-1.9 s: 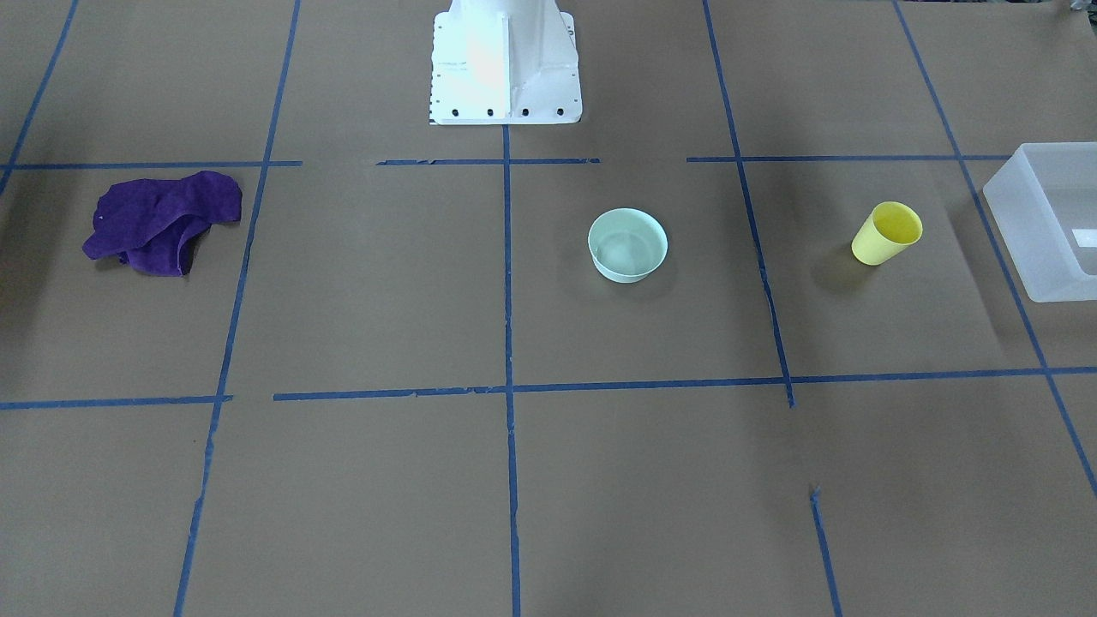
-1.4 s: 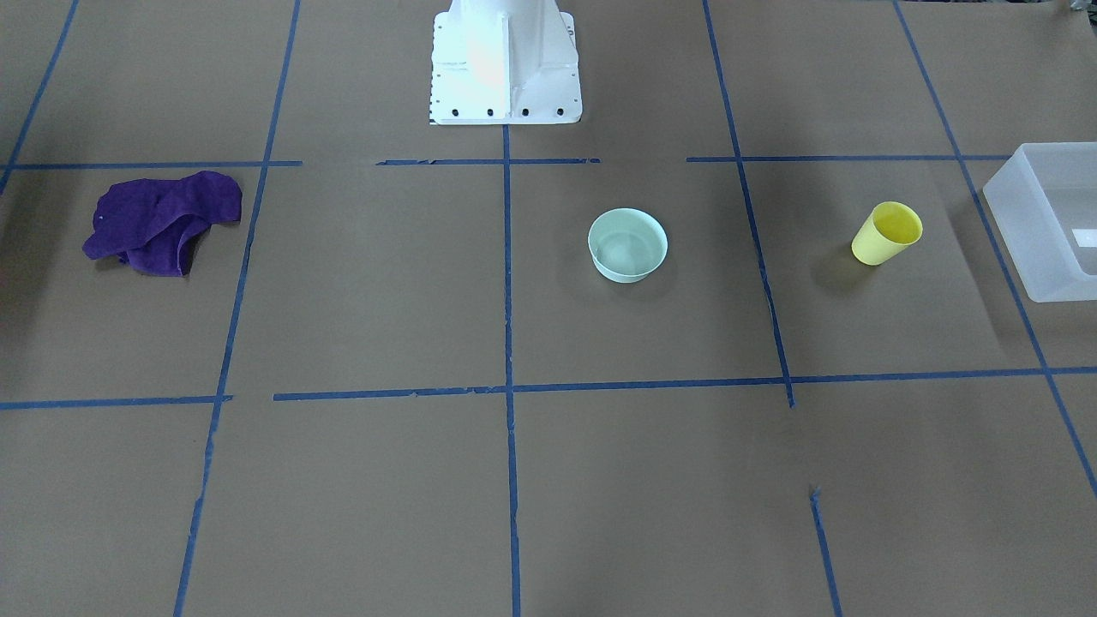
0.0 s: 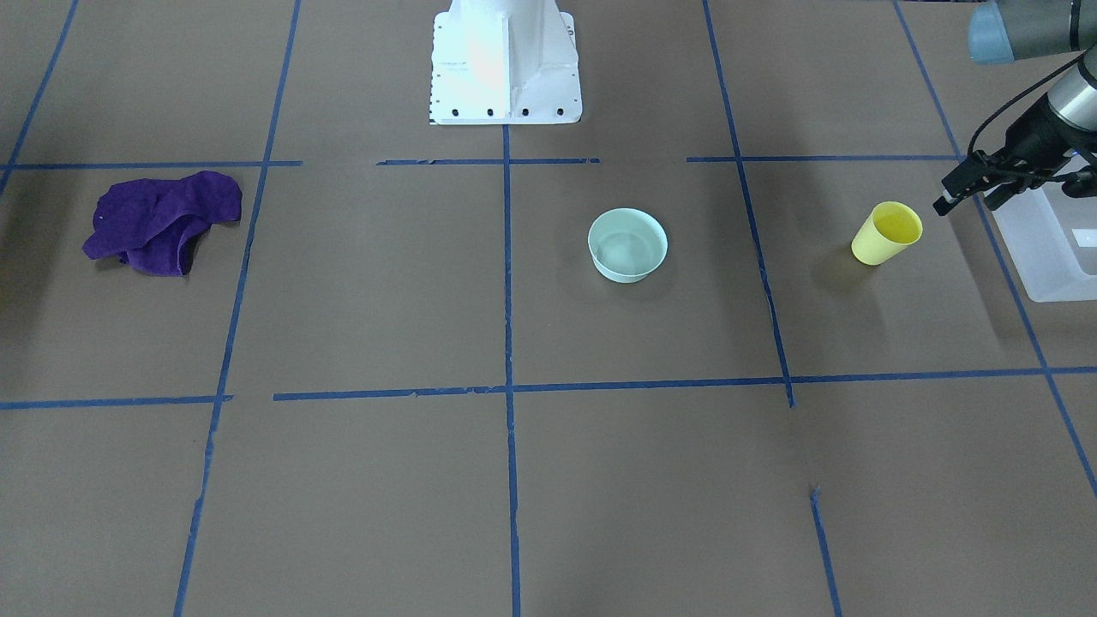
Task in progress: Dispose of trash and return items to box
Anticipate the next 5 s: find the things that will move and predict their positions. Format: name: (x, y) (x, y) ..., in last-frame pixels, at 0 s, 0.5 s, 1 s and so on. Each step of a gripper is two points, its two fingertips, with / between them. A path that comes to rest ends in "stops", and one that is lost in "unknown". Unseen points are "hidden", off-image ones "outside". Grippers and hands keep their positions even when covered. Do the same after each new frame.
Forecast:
yellow cup: (886, 233) (886, 233) (886, 233) (884, 232) (878, 226) (886, 227) (900, 231) (946, 239) (1001, 249) (1054, 259) (1076, 264)
robot's left gripper: (989, 207)/(941, 212) (950, 215)/(904, 222) (938, 221)/(892, 229) (914, 225)/(876, 232) (892, 229)/(890, 230) (893, 217)/(891, 217) (906, 224)/(905, 224) (981, 249)/(978, 249) (1041, 249)/(1038, 250) (1087, 261)/(1084, 261) outside
robot's right gripper: outside outside outside outside outside outside outside (53, 243)/outside (154, 214)/(96, 217) (197, 206)/(143, 201) (181, 212)/(126, 204)

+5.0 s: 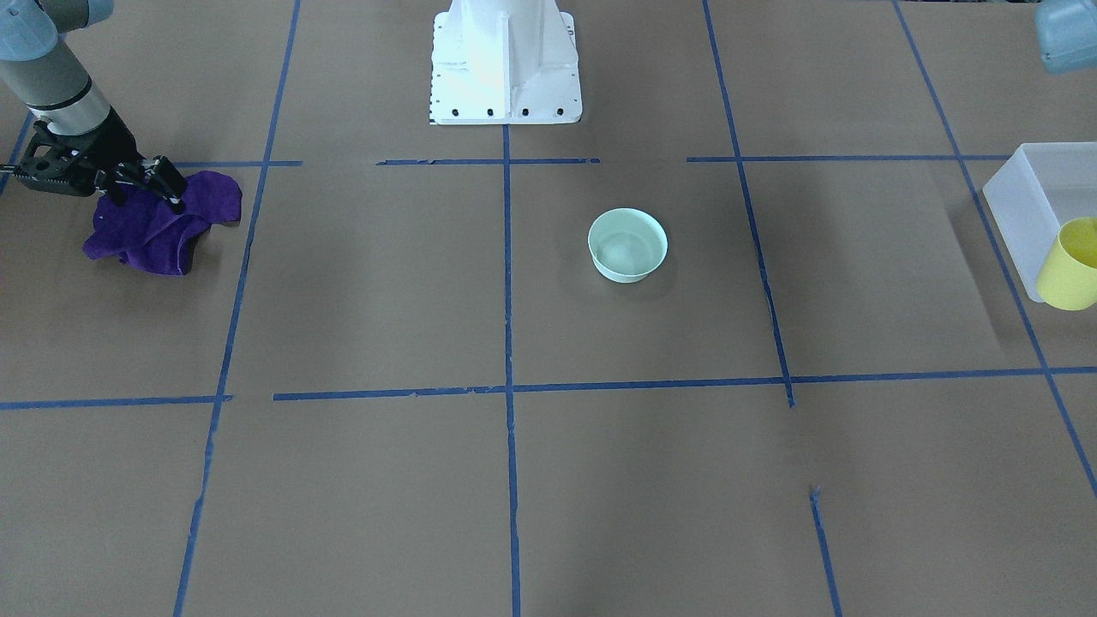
yellow cup: (1076, 264) hidden hidden hidden hidden hidden (1092, 212) (1088, 217) stops
purple cloth: (161, 221) (163, 220) (164, 218) (151, 218) (126, 218) (81, 215) (26, 212) (8, 210) (3, 209) hidden hidden
robot's right gripper: (181, 212)/(126, 204) (177, 214)/(126, 206) (165, 214)/(151, 211) (163, 203)/(160, 202) (136, 198)/(132, 197) (53, 205)/(48, 204) outside outside outside outside outside

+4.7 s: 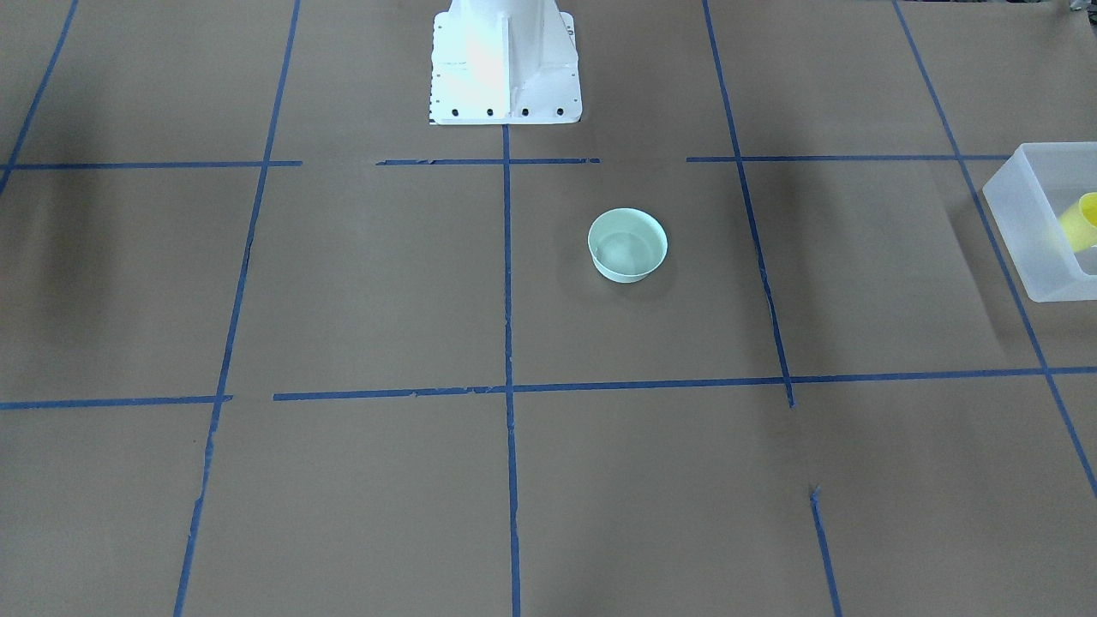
pale green bowl: (627, 245) (627, 245) (627, 245) (627, 245) (627, 245) (627, 245) (627, 245) (633, 246) (655, 249) (678, 253) (722, 257)
robot's left gripper: outside outside/(1066, 247) (1035, 250)/(975, 247) (910, 247)/(856, 246) (788, 242)/(737, 245) (714, 232)/(664, 236) (685, 239)/(639, 244) (669, 244)/(645, 248) (648, 241)/(647, 241) (681, 241)/(679, 242) (749, 261)/(747, 262)

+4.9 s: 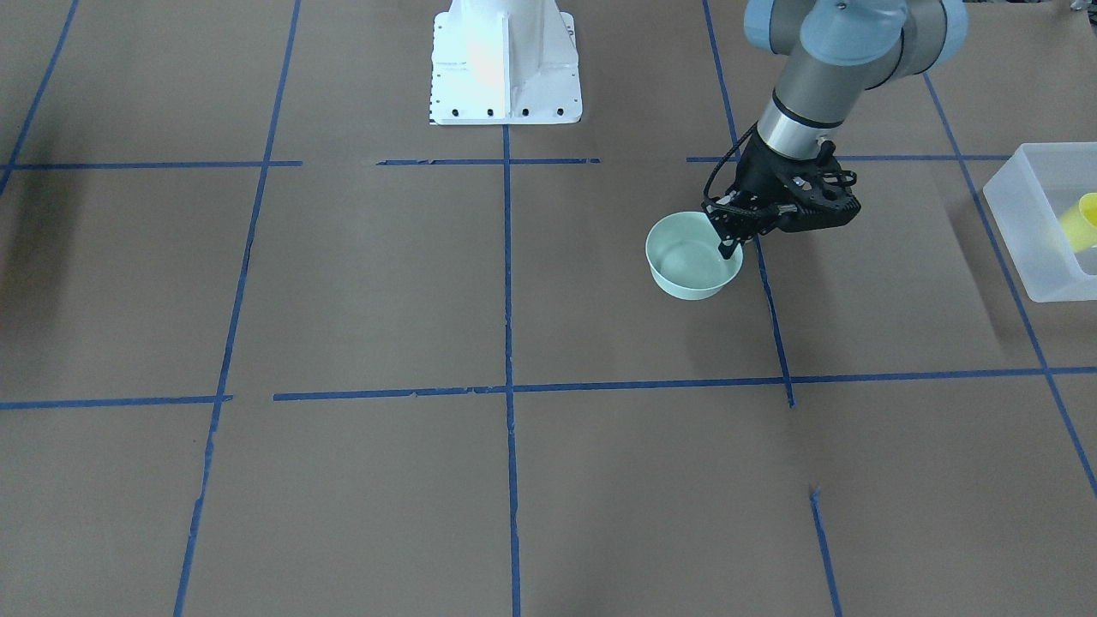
pale green bowl: (694, 255) (803, 263) (913, 271) (1058, 262) hidden hidden hidden hidden hidden hidden hidden
robot's left gripper: (725, 254)/(723, 254) (821, 276)/(819, 276) (944, 277)/(942, 277) outside outside outside outside outside outside outside outside

